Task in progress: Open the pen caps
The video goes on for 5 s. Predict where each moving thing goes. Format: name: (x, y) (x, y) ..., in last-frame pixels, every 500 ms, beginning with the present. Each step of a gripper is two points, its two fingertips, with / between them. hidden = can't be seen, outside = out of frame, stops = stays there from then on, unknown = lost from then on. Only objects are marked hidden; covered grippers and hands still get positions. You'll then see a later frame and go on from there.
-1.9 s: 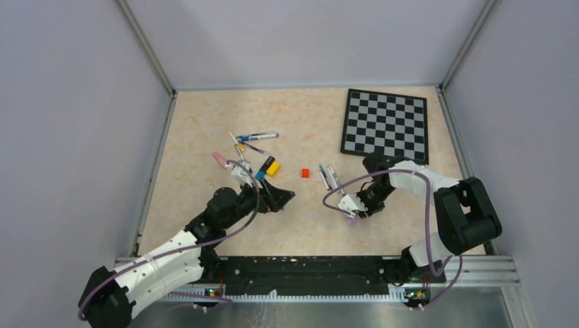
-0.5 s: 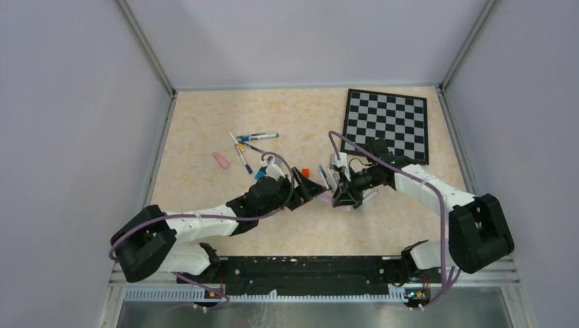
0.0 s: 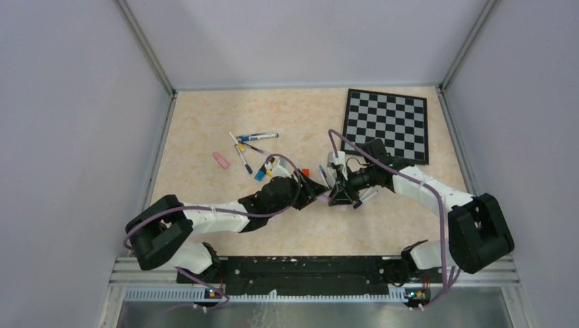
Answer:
light purple highlighter: (337, 201) (336, 198) (336, 198) (335, 198) (336, 200) (338, 201) (339, 202) (337, 205) (350, 177) stops
light purple cap: (323, 198) (323, 194) (323, 193) (323, 194) (326, 196) hidden hidden hidden hidden (283, 203) (286, 209)
robot's left gripper: (319, 195)/(327, 188) (321, 193)/(326, 187) (319, 194)/(325, 188) (321, 189)/(324, 187) (321, 187)/(324, 187) (331, 195)/(333, 198) (331, 195)/(333, 198) (287, 152)/(290, 154) (280, 186)/(282, 186) (280, 204)/(283, 204) (286, 207)/(289, 206)
robot's right gripper: (328, 203)/(328, 199) (327, 199)/(327, 196) (325, 199)/(326, 195) (325, 200)/(325, 196) (332, 210)/(331, 194) (332, 215)/(328, 205) (328, 213)/(327, 212) (328, 212)/(328, 211) (347, 178)/(348, 178) stops

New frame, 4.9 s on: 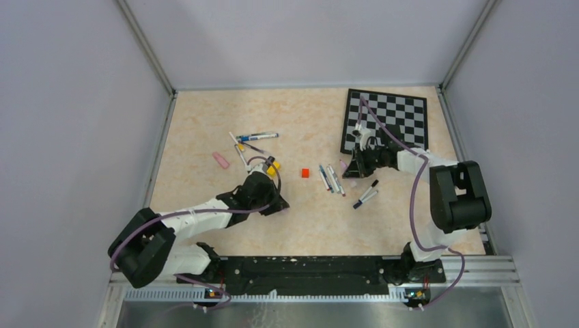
robot's left gripper: (285, 207)/(288, 205) (292, 204)/(295, 202) (286, 207)/(289, 205) (283, 209)/(288, 206) (279, 207)/(286, 203) (268, 193)/(288, 187) (255, 181)/(277, 182) (255, 184)/(277, 186) stops
robot's right gripper: (344, 175)/(344, 175) (344, 174)/(345, 173) (344, 174)/(345, 174) (344, 178)/(345, 177) (342, 179)/(346, 177) (352, 167)/(356, 164) (355, 184)/(356, 167) (370, 208)/(363, 192) (374, 205)/(370, 197) (374, 201)/(371, 196) (370, 200)/(370, 199)

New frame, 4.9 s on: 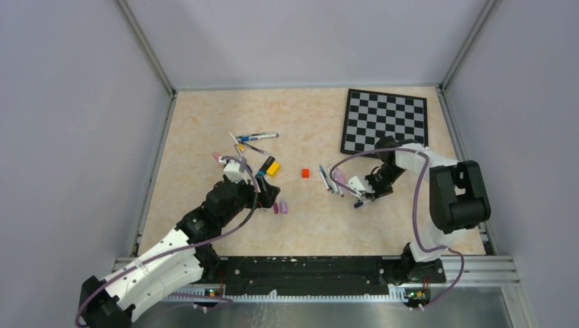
white marker with blue tip: (366, 199) (358, 201) (344, 196) (338, 194) (336, 194) (336, 194) (336, 194) (336, 195) (338, 195) (341, 196) (345, 194)
blue cap: (358, 205) (348, 202) (335, 191) (330, 188) hidden hidden hidden hidden hidden hidden (288, 148)
robot's left gripper: (257, 187)/(278, 188) (267, 189)/(286, 191) (292, 194)/(305, 192) (314, 184)/(327, 177) (326, 183)/(336, 177) (326, 187)/(333, 183) (326, 187)/(331, 184) (328, 185)/(329, 185) (334, 184)/(335, 183) (329, 180)/(330, 180) (283, 147)/(284, 146)
robot's right gripper: (371, 200)/(370, 199) (367, 206)/(367, 206) (346, 196)/(346, 196) (339, 194)/(339, 194) (336, 195)/(336, 195) (335, 195)/(335, 195) (334, 197)/(334, 196) (334, 199)/(334, 197) (332, 200)/(333, 194) (330, 196)/(330, 195) (336, 199)/(336, 199)

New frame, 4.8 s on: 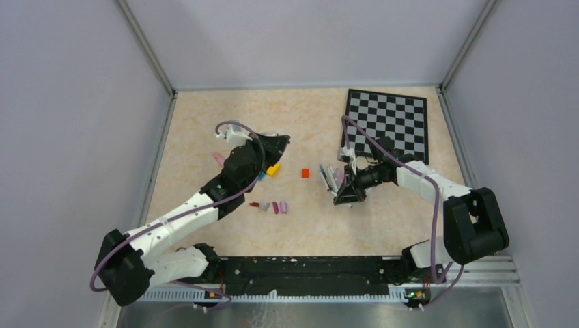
white marker with blue tip: (344, 197) (347, 189) (350, 181) stops
blue cap: (288, 140) (287, 163) (287, 186) hidden hidden hidden hidden hidden (295, 207) stops
robot's left gripper: (287, 138)/(288, 137) (282, 179)/(282, 179) (286, 188)/(286, 187) (289, 193)/(289, 193) (302, 200)/(303, 200) (298, 205)/(299, 205) (293, 206)/(295, 207) (291, 206)/(296, 207) (292, 200)/(297, 200) (273, 187)/(293, 190) (265, 188)/(287, 190)
robot's right gripper: (333, 201)/(333, 201) (348, 179)/(348, 179) (348, 174)/(350, 173) (347, 175)/(350, 175) (349, 176)/(352, 175) (354, 177)/(356, 175) (354, 177)/(356, 175) (354, 176)/(357, 174) (355, 177)/(358, 175) (356, 182)/(357, 177) (361, 187)/(362, 181)

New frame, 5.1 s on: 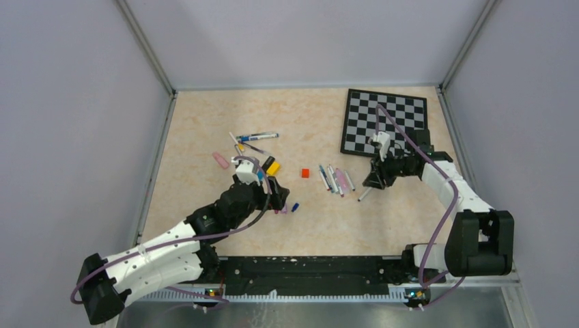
white marker with black tip: (368, 190) (368, 190) (371, 190) (375, 190) (378, 190) (380, 191) (382, 190) (371, 184) (357, 185) (348, 188) (347, 188)
black cap: hidden hidden hidden hidden (374, 180) (374, 181) (376, 181) (364, 175) (350, 175) (341, 178) (340, 178)
robot's left gripper: (265, 188)/(288, 190) (265, 188)/(288, 190) (265, 188)/(288, 190) (264, 189)/(287, 190) (264, 189)/(287, 190) (263, 188)/(286, 189) (265, 187)/(287, 188) (282, 189)/(299, 192) (309, 186)/(323, 188) (330, 173)/(343, 170) (336, 177)/(345, 173)
robot's right gripper: (363, 183)/(366, 178) (367, 186)/(373, 186) (368, 188)/(372, 188) (369, 187)/(373, 187) (375, 183)/(378, 183) (376, 185)/(380, 184) (382, 190)/(383, 189) (376, 190)/(376, 189) (349, 187)/(350, 186) (346, 188)/(346, 188) (344, 188)/(344, 188)

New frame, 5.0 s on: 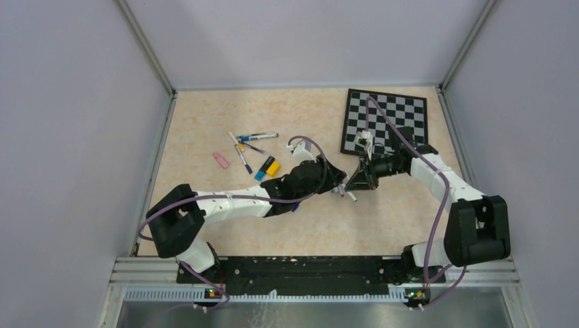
white marker with black tip: (347, 188) (346, 189) (344, 192) (346, 191) (349, 189) (360, 180) (359, 182) stops
black cap: (340, 178) (339, 180) (337, 182) (311, 146) (284, 110) (286, 155) (291, 186) (301, 200) (311, 207) hidden hidden
robot's left gripper: (336, 178)/(345, 174) (341, 178)/(341, 178) (339, 180)/(339, 180) (339, 171)/(339, 171) (283, 105)/(283, 105) (286, 152)/(286, 152) (292, 184)/(292, 184) (300, 198)/(300, 198) (312, 207)/(312, 207) (307, 209)/(309, 210) (303, 207)/(309, 209)
robot's right gripper: (344, 188)/(344, 188) (343, 190)/(343, 189) (341, 194)/(342, 189) (338, 193)/(338, 193) (338, 197)/(338, 197) (357, 182)/(358, 181) (357, 183)/(360, 183) (356, 186)/(359, 185) (359, 185)/(362, 183) stops

